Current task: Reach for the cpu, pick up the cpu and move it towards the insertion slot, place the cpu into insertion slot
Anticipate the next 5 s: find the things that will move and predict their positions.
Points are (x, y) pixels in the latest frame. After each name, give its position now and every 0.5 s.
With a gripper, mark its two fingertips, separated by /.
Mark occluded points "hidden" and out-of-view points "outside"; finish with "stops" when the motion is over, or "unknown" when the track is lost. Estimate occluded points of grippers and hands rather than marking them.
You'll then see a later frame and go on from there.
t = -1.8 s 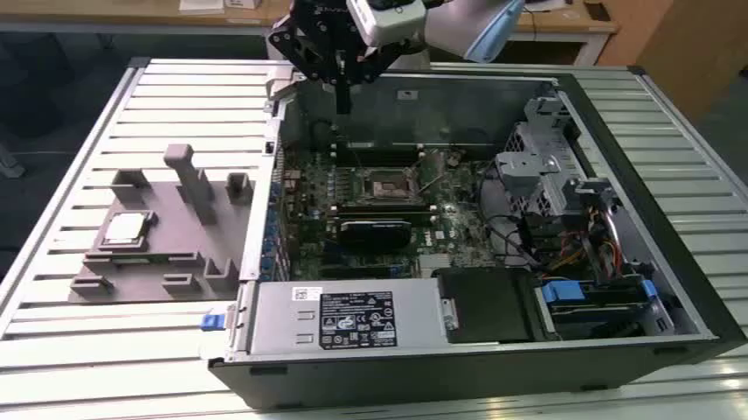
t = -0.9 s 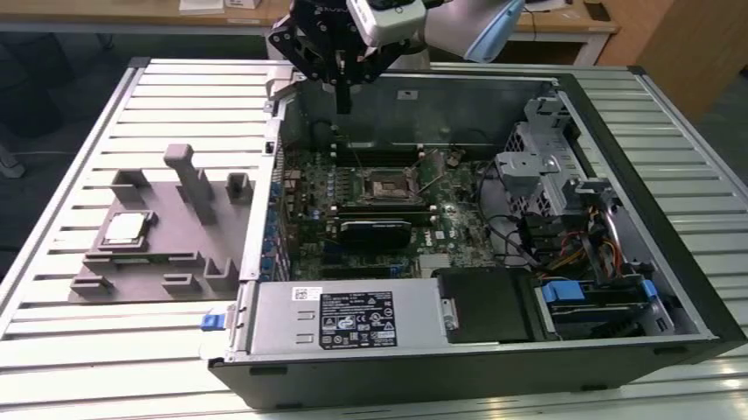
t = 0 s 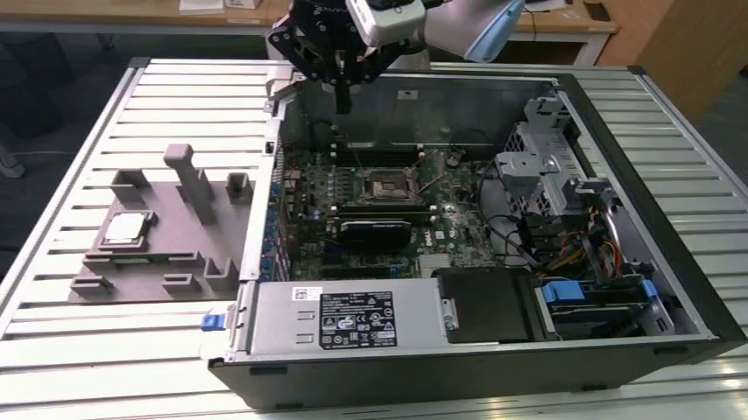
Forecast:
gripper: (345, 110)/(344, 110) (341, 110)/(340, 110) (335, 110)/(335, 110) (328, 110)/(327, 110) (317, 110)/(317, 109) (307, 110)/(307, 110) (297, 110)/(297, 110) (285, 110)/(284, 110) (274, 110)/(273, 110) (261, 110)/(261, 110) (249, 110)/(248, 110)

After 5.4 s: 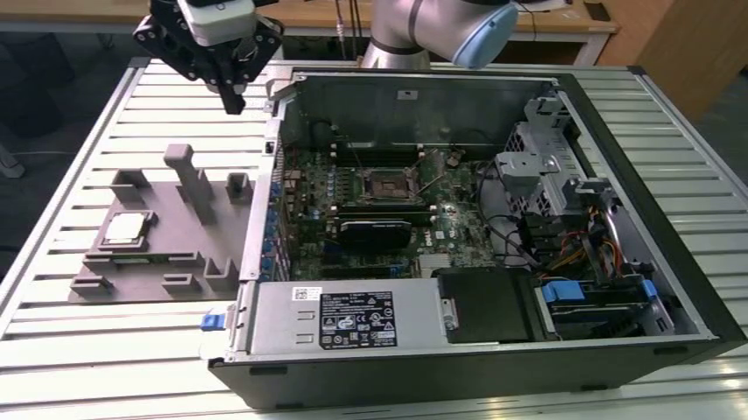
gripper: (239, 110)/(239, 110) (227, 110)/(227, 110) (216, 110)/(215, 110) (205, 110)/(204, 110) (194, 110)/(193, 110) (183, 110)/(183, 110) (174, 110)/(173, 110) (164, 110)/(163, 110) (155, 110)/(155, 110) (148, 112)/(148, 112) (141, 115)/(141, 115)

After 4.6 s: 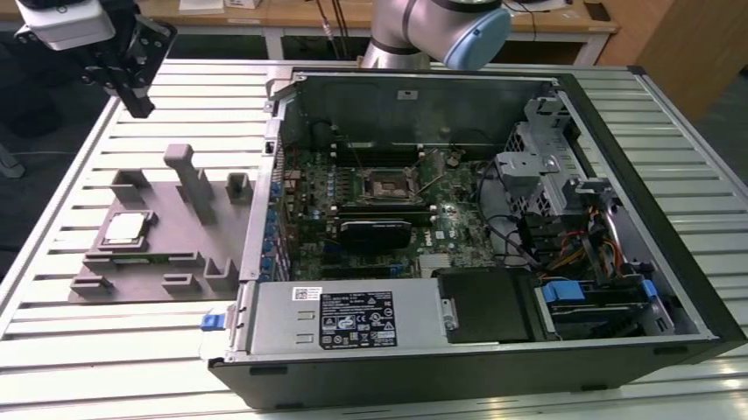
gripper: (147, 112)/(146, 112) (140, 115)/(139, 115) (135, 119)/(135, 119) (131, 123)/(131, 123) (128, 126)/(127, 126) (124, 129)/(123, 129) (121, 133)/(121, 133) (121, 138)/(120, 138) (122, 144)/(122, 143) (124, 149)/(124, 149) (126, 154)/(126, 154)

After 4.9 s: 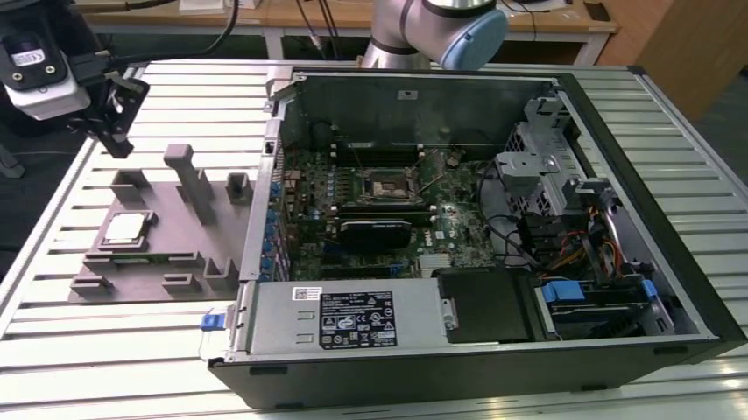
gripper: (126, 153)/(125, 153) (128, 157)/(127, 157) (129, 162)/(129, 162) (130, 166)/(129, 166) (130, 168)/(129, 168) (129, 168)/(129, 168) (128, 169)/(128, 169) (128, 171)/(128, 171) (129, 175)/(129, 175) (129, 179)/(128, 179) (128, 184)/(128, 184)

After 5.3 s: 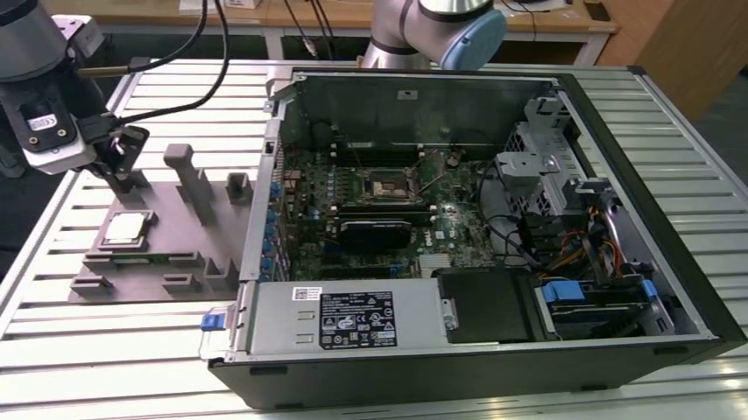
gripper: (128, 188)/(128, 188) (126, 193)/(126, 193) (125, 198)/(124, 198) (122, 202)/(122, 202) (120, 206)/(120, 206) (120, 210)/(119, 210) (120, 215)/(120, 215) (119, 219)/(119, 219) (121, 222)/(120, 222) stops

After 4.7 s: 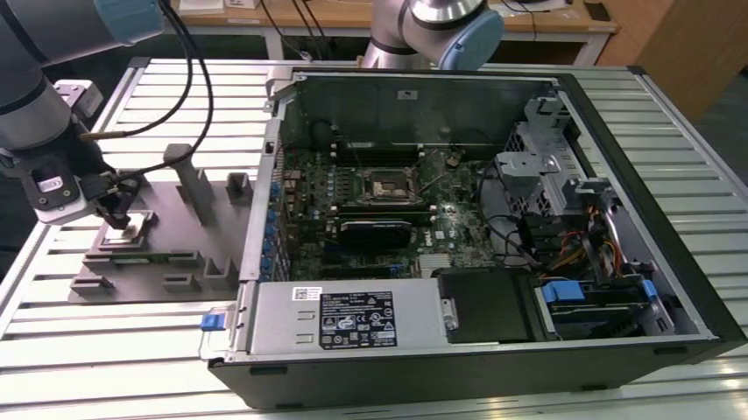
gripper: (125, 224)/(124, 224) (125, 224)/(124, 224) (127, 224)/(122, 224) (134, 224)/(115, 224) (140, 223)/(108, 223) (140, 224)/(108, 224) stops

